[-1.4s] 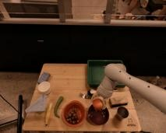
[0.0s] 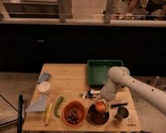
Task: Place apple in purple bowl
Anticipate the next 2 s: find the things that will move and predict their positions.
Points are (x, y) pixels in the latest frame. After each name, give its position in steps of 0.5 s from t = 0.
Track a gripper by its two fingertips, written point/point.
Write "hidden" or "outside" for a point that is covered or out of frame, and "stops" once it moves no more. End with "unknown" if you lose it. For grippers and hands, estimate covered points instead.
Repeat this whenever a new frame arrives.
red apple: (100, 107) (101, 107) (103, 109) (102, 112) (101, 113)
robot's right gripper: (104, 112)/(97, 107) (108, 115)/(95, 105) (110, 116)/(96, 106) (110, 116)/(93, 104) (110, 115)/(92, 103)

